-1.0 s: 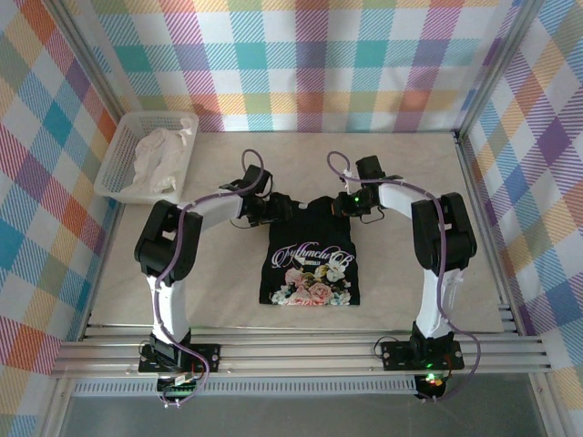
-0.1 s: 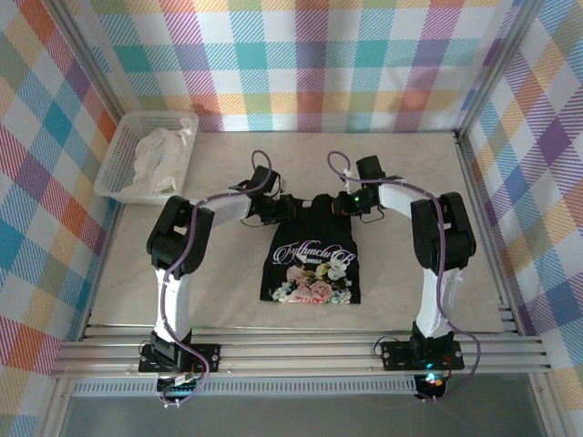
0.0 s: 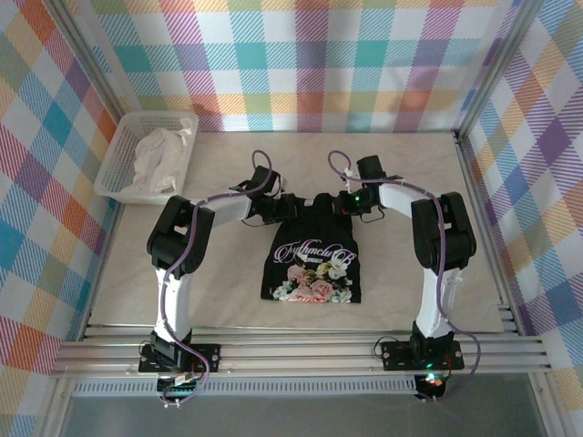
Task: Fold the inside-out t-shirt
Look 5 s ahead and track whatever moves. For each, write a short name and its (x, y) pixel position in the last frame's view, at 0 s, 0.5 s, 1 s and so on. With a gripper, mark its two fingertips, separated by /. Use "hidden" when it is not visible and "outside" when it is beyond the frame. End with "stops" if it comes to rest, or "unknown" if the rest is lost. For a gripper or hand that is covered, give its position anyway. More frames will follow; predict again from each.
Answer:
black printed t-shirt: (312, 250) (312, 236) (300, 153) (303, 181) (306, 209) (309, 212) (309, 214) (315, 212) (347, 204) (379, 196) (420, 184)
robot's left gripper: (294, 216)/(294, 215) (279, 198)/(279, 198) (264, 129)/(265, 129) (266, 173)/(267, 173) (277, 208)/(277, 208) (281, 192)/(282, 191) (264, 203)/(277, 201) (261, 202)/(276, 199) (275, 226)/(279, 225) (256, 217)/(272, 212) (246, 221)/(262, 216)
robot's right gripper: (336, 209)/(338, 209) (333, 190)/(335, 190) (329, 116)/(331, 116) (325, 159)/(326, 158) (333, 203)/(335, 203) (336, 187)/(338, 187) (339, 193)/(351, 195) (339, 199)/(361, 203) (324, 212)/(335, 217) (365, 204)/(367, 205) (439, 174)/(445, 173)

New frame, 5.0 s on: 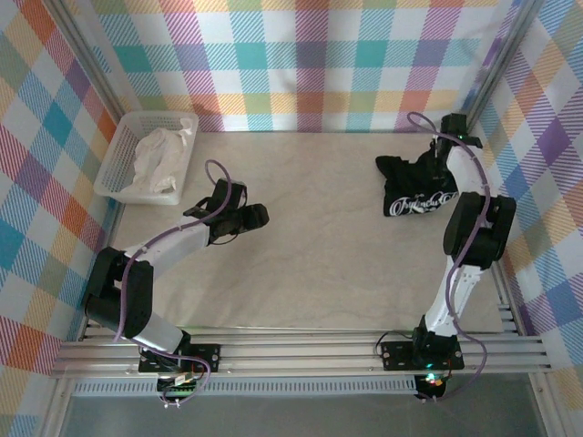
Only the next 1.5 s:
robot's left gripper: (246, 221)/(262, 216) (237, 219)/(256, 213) (171, 220)/(203, 207) (175, 222)/(206, 216)
robot's right gripper: (439, 174)/(446, 173) (436, 168)/(461, 165) (391, 212)/(424, 215) (389, 210)/(421, 212)

